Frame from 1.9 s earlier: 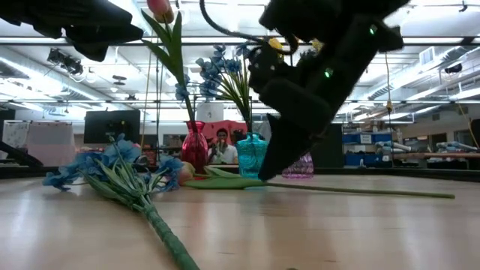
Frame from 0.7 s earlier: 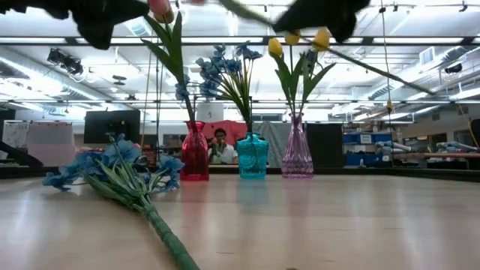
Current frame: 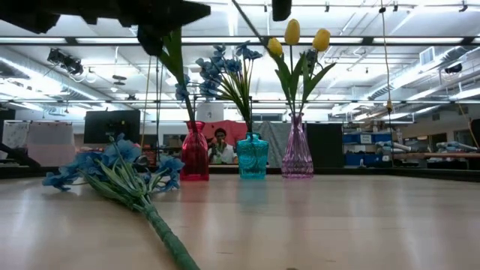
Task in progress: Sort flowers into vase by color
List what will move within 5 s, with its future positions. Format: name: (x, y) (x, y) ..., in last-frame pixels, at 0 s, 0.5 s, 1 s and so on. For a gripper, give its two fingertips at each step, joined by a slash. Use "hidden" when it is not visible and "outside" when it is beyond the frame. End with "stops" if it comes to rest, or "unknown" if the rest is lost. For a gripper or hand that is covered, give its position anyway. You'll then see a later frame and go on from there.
pink tulip: (249, 24) (246, 26) (246, 26) (239, 26) (185, 34) (189, 32) (193, 32) (196, 32) (200, 32) (205, 37) (210, 47)
red glass vase: (194, 153) (194, 153) (194, 153) (194, 153) (194, 153) (194, 153) (194, 153) (194, 153) (194, 153) (197, 153) (207, 152)
robot's left gripper: (209, 9)/outside (222, 10)/outside outside outside (177, 10)/(177, 10) (185, 9)/(185, 9) (191, 9)/(191, 9) (197, 14)/(197, 14) (203, 30)/(203, 30) (204, 54)/(204, 54) (209, 67)/(210, 67)
robot's right gripper: outside outside outside outside outside/(261, 5) (262, 40)/(264, 44) (275, 50)/(276, 52) (287, 30)/(287, 31) (284, 47)/(285, 49) stops

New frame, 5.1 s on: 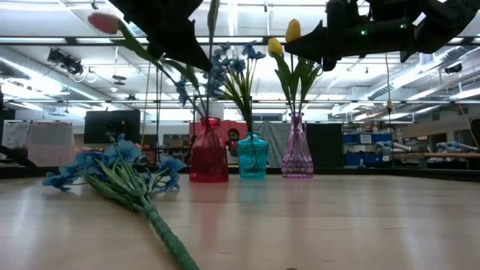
pink tulip: (211, 49) (215, 48) (214, 58) (206, 65) (202, 61) (217, 60) (229, 66) (233, 69) stops
robot's left gripper: (210, 68)/(210, 68) (215, 59)/(215, 58) (216, 77)/(216, 77) (207, 89)/(209, 87) (204, 83)/(208, 77) (204, 78)/(207, 74) (211, 59)/(212, 51) outside outside outside outside
robot's right gripper: (284, 47)/(285, 49) (284, 45)/(284, 47) (284, 42)/(284, 44) (284, 42)/(284, 44) (284, 41)/(284, 43) (284, 41)/(284, 43) (284, 42)/(284, 44) (284, 42)/(284, 44) (285, 58)/(285, 61) (298, 46)/(297, 50) (269, 42)/(269, 47)

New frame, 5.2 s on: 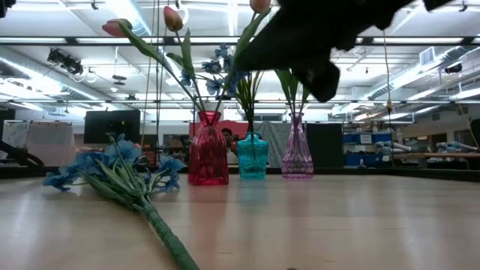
blue flower bunch: (124, 187) (124, 187) (121, 188) (118, 188) (115, 189) (131, 184) (138, 185) (137, 186) (136, 187) (136, 186) (179, 183)
robot's right gripper: (240, 64)/(240, 66) (172, 112)/(177, 117) (142, 153)/(158, 158) (134, 213)/(152, 214) (110, 187)/(129, 190) (126, 208)/(138, 208) (147, 197)/(147, 197) (271, 123)/(272, 123) (150, 105)/(170, 116) (172, 188)/(190, 188) (251, 218)/(251, 208)

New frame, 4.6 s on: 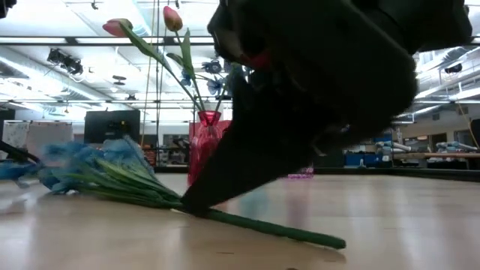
blue flower bunch: (137, 186) (195, 182) (165, 178) (173, 178) (173, 178) (173, 178) (167, 177) (183, 140) (247, 56) (277, 5) (271, 4)
robot's right gripper: (185, 203)/(199, 198) (266, 216)/(264, 207) (298, 193)/(298, 193) (334, 68)/(334, 68) (258, 122)/(259, 128) (241, 136)/(243, 138) (270, 217)/(268, 205) (280, 167)/(280, 166) (271, 25)/(271, 26) outside outside

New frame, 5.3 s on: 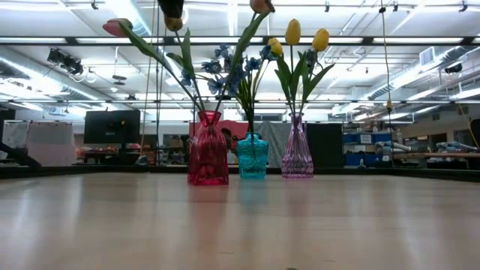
pink tulip: (233, 69) (233, 69) (233, 69) (233, 69) (233, 69) (279, 51) (334, 38) (371, 58) (368, 74) (369, 66) (371, 58)
blue flower bunch: (269, 4) hidden hidden hidden hidden hidden hidden (184, 16) (191, 17) (197, 12) (197, 11)
red glass vase: (209, 150) (209, 150) (209, 150) (209, 150) (209, 150) (265, 132) (328, 118) (355, 136) (350, 152) (354, 152) (357, 151)
robot's left gripper: outside outside outside outside outside outside outside (193, 22)/(193, 20) (202, 45)/(202, 45) (203, 16)/(203, 15) (205, 35)/(205, 34)
robot's right gripper: outside outside (239, 97)/(251, 100) (202, 125)/(224, 127) (193, 117)/(207, 122) (225, 104)/(231, 107) (316, 79)/(317, 86) (339, 105)/(343, 110) (341, 107)/(344, 114) (350, 102)/(350, 111) (360, 87)/(358, 97)

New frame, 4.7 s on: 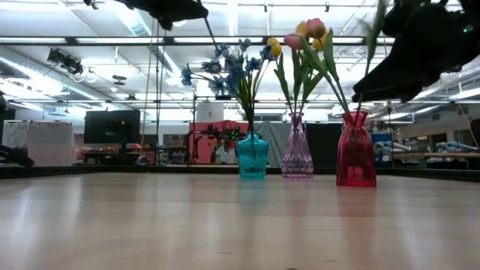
blue flower bunch: (203, 11) (193, 12) (207, 49) (225, 76) (238, 85) (234, 85) (237, 86) (242, 86) (248, 86) (256, 88) (263, 90)
teal glass vase: (253, 157) (253, 157) (253, 157) (253, 157) (253, 157) (252, 157) (247, 156) (242, 156) stops
robot's left gripper: (207, 14)/(207, 13) (205, 32)/(205, 31) (223, 70)/(223, 69) (235, 95)/(234, 94) (246, 97)/(245, 96) (246, 105)/(245, 104) (245, 124)/(245, 124) (247, 133)/(246, 132) (238, 120)/(235, 116) (221, 113)/(217, 109) (201, 82)/(200, 77)
robot's right gripper: (353, 92)/(352, 101) (362, 84)/(359, 96) (363, 69)/(359, 83) (362, 60)/(358, 74) (385, 69)/(375, 87) (387, 70)/(379, 85) (385, 70)/(378, 84) (385, 70)/(379, 84) (385, 77)/(381, 89) (390, 88)/(388, 100) (387, 59)/(384, 75)

